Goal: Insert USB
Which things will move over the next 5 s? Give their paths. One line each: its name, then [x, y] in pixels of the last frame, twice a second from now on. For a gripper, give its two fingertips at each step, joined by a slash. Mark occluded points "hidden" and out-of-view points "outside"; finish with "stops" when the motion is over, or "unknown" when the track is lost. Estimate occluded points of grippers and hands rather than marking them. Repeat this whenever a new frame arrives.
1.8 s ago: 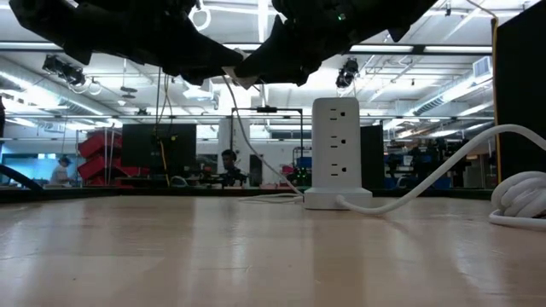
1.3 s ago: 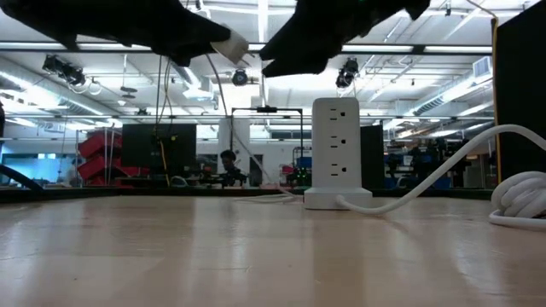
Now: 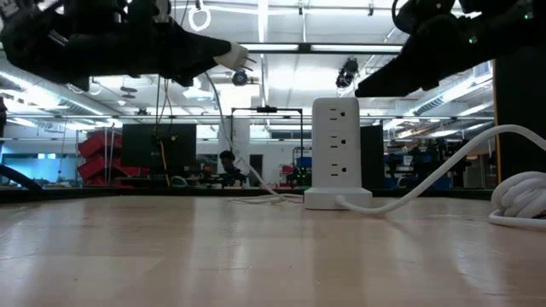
white USB wall charger: [231, 56] [246, 70] [255, 75] [257, 69] [258, 59] [260, 50] [264, 56] [276, 55] [275, 61] [265, 58] [275, 55]
white power strip tower: [337, 154] [337, 154] [332, 154] [326, 143] [319, 126] [313, 109] stops
thin white USB cable: [254, 173] [255, 177] [255, 178] [256, 175] [258, 170] [260, 165] [260, 167] [268, 161] [268, 164] [264, 165] [268, 162]
robot's left gripper: [233, 54]/[231, 48] [253, 70]/[252, 65] [254, 70]/[253, 65] [251, 47]/[249, 40] [251, 49]/[250, 41] [260, 45]/[259, 36] [263, 54]/[263, 46] [277, 58]/[277, 50] [275, 63]/[275, 55] [264, 57]/[264, 49] [275, 56]/[275, 48]
robot's right gripper: [358, 87]/[355, 93] [332, 118]/[332, 125] [329, 131]/[326, 140] [318, 101]/[312, 112] [315, 72]/[308, 88] [315, 72]/[308, 88] [314, 71]/[308, 87] [315, 77]/[309, 93] stops

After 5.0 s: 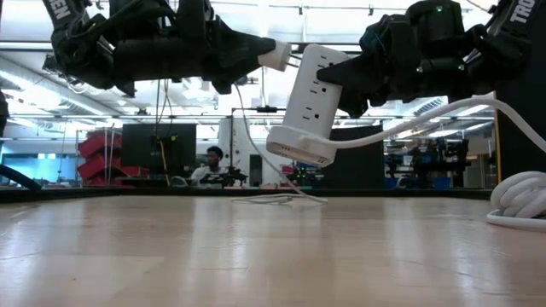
white USB wall charger: [275, 55] [276, 58] [275, 62] [276, 65] [282, 62] [288, 58] [290, 64] [289, 74] [290, 82] [301, 87] [314, 117]
white power strip tower: [310, 107] [311, 107] [310, 108] [309, 109] [304, 108] [299, 108] [298, 113] [301, 122] [306, 128] [327, 127] [350, 152]
thin white USB cable: [268, 162] [268, 163] [268, 164] [269, 165] [274, 164] [279, 164] [284, 167] [287, 172] [291, 176] stops
robot's left gripper: [275, 56]/[275, 48] [275, 59]/[276, 51] [275, 62]/[276, 55] [274, 67]/[276, 60] [275, 59]/[275, 52] [290, 64]/[291, 56] [297, 77]/[298, 70] [297, 92]/[298, 84] [292, 109]/[294, 101] [285, 109]/[287, 102] [267, 110]/[266, 104]
robot's right gripper: [315, 76]/[308, 92] [317, 76]/[309, 92] [317, 75]/[309, 92] [309, 78]/[305, 95] [307, 69]/[301, 85] [307, 69]/[302, 86] [310, 85]/[304, 100] [313, 99]/[307, 112] [310, 98]/[307, 112] [330, 95]/[326, 109] [346, 129]/[345, 135]

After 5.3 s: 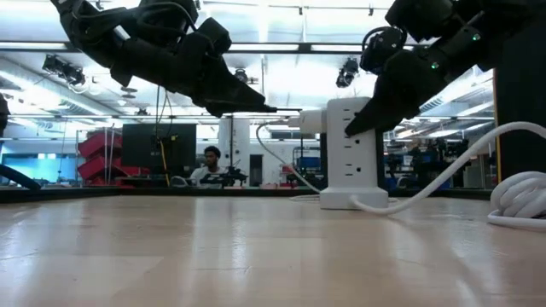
white USB wall charger: [313, 121] [311, 122] [312, 121] [312, 121] [312, 122] [312, 122] [312, 122] [312, 122] [312, 122] [310, 112] [308, 103]
white power strip tower: [352, 153] [351, 154] [352, 154] [352, 154] [352, 154] [352, 154] [352, 154] [352, 154] [352, 154] [347, 147] [345, 141]
robot's left gripper: [266, 108]/[265, 101] [264, 112]/[263, 105] [264, 112]/[263, 106] [265, 108]/[264, 102] [265, 103]/[264, 96] [266, 101]/[265, 94] [267, 97]/[266, 90] [268, 96]/[266, 89] [284, 96]/[284, 91] [298, 104]/[300, 97] [313, 110]/[316, 103]
robot's right gripper: [347, 139]/[345, 144] [338, 130]/[338, 142] [343, 110]/[341, 123] [354, 65]/[351, 86] [350, 73]/[350, 92] [339, 85]/[339, 100] [325, 135]/[328, 140] [325, 136]/[326, 141] [325, 135]/[326, 140] [322, 124]/[321, 131] [321, 116]/[318, 124]

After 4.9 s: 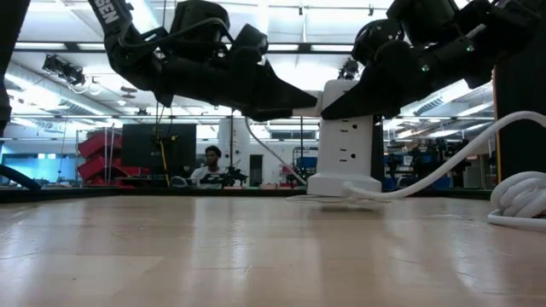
white USB wall charger: [308, 103] [308, 104] [297, 110] [291, 116] [289, 118] [289, 116] [290, 115] [289, 100] [284, 82] [278, 83] [280, 78]
white power strip tower: [346, 141] [345, 142] [350, 148] [369, 146] [383, 148] [392, 151] [401, 154] stops
robot's left gripper: [313, 109]/[316, 102] [314, 108]/[315, 105] [303, 118]/[304, 115] [294, 122]/[295, 121] [293, 123]/[294, 122] [293, 123]/[294, 122] [293, 125]/[293, 124] [299, 105]/[300, 108] [289, 81]/[290, 91] [284, 83]/[286, 94] [285, 78]/[288, 88]
robot's right gripper: [321, 116]/[318, 125] [321, 117]/[318, 124] [323, 124]/[321, 129] [338, 133]/[336, 135] [369, 136]/[369, 137] [370, 138]/[373, 140] [367, 107]/[371, 114] [325, 61]/[330, 81] [294, 77]/[296, 103] [289, 65]/[288, 95] [286, 69]/[289, 97]

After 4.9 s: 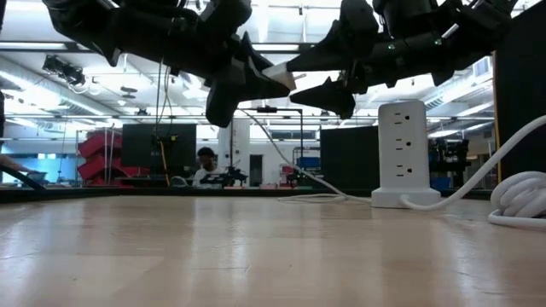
white USB wall charger: [280, 78] [281, 78] [280, 82] [279, 85] [277, 87] stops
robot's left gripper: [285, 78]/[287, 88] [287, 78]/[289, 88] [286, 80]/[289, 89] [285, 86]/[287, 96] [284, 86]/[286, 96] [283, 87]/[285, 97] [283, 85]/[285, 97] [270, 82]/[273, 103] [252, 79]/[255, 97] [257, 84]/[258, 101] [261, 88]/[262, 97]
robot's right gripper: [286, 70]/[289, 97] [280, 62]/[286, 91] [276, 73]/[285, 100] [260, 70]/[270, 97] [264, 82]/[273, 105] [266, 87]/[270, 98] [266, 86]/[269, 96] [267, 89]/[270, 97] [267, 85]/[270, 94] stops

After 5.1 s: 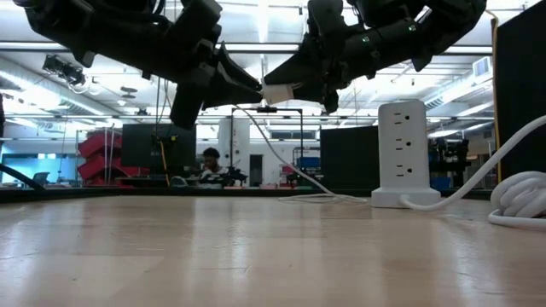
white USB wall charger: [277, 90] [277, 90] [279, 89] [281, 89] [283, 92] [284, 93] [284, 94] [310, 83] [336, 72] hidden hidden
thin white USB cable: [291, 166] [291, 167] [290, 170] [280, 179] [259, 191] [239, 196] [241, 198] [244, 198] [248, 199] stops
robot's left gripper: [261, 88]/[262, 97] [267, 97]/[268, 102] [262, 100]/[262, 101] [248, 116]/[248, 116] [216, 142]/[216, 142] [189, 165]/[189, 165] [195, 173]/[194, 174] [212, 150]/[211, 150] [211, 148]/[209, 149] [213, 144]/[212, 143] [215, 141]/[214, 140]
robot's right gripper: [266, 84]/[269, 92] [266, 84]/[269, 92] [265, 82]/[269, 91] [269, 81]/[272, 90] [272, 87]/[275, 95] [271, 87]/[275, 95] [272, 88]/[275, 96] [273, 87]/[275, 94] [312, 53]/[316, 58] [370, 78]/[377, 80] [402, 126]/[411, 128]

